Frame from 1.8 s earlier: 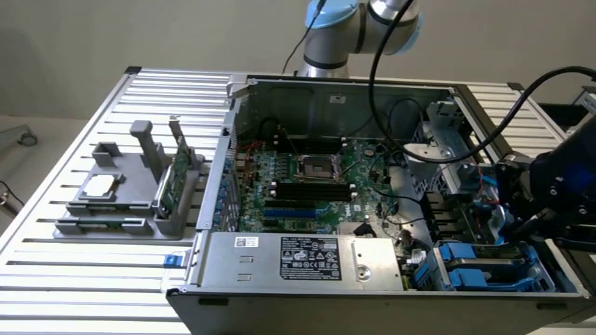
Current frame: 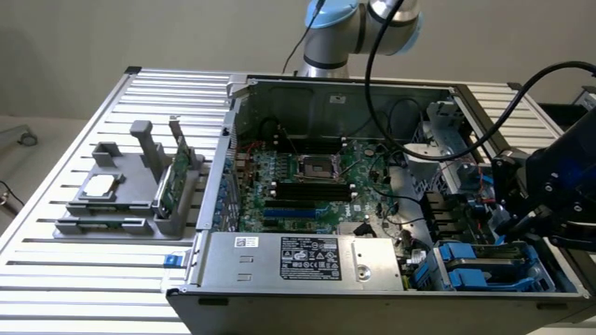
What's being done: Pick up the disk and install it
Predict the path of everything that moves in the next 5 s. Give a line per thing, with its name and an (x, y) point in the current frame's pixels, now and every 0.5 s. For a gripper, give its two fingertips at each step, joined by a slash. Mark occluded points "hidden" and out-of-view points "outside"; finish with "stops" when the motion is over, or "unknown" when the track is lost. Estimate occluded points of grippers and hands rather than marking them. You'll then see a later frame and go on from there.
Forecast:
gripper: (505, 237)/(500, 233) (505, 237)/(500, 233) (504, 238)/(499, 233) (503, 238)/(498, 233) (503, 238)/(499, 233) (504, 238)/(500, 234) (505, 241)/(501, 236) (506, 251)/(502, 246) (504, 251)/(500, 245) stops

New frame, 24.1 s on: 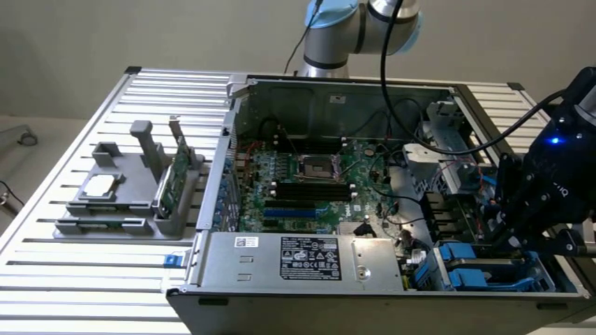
gripper: (497, 250)/(494, 245) (497, 250)/(495, 245) (499, 250)/(496, 245) (499, 250)/(497, 245) (500, 253)/(497, 248) (499, 254)/(497, 249) (499, 255)/(497, 250) (499, 255)/(496, 250) (499, 255)/(496, 250) (499, 255)/(496, 249) (503, 262)/(493, 242)

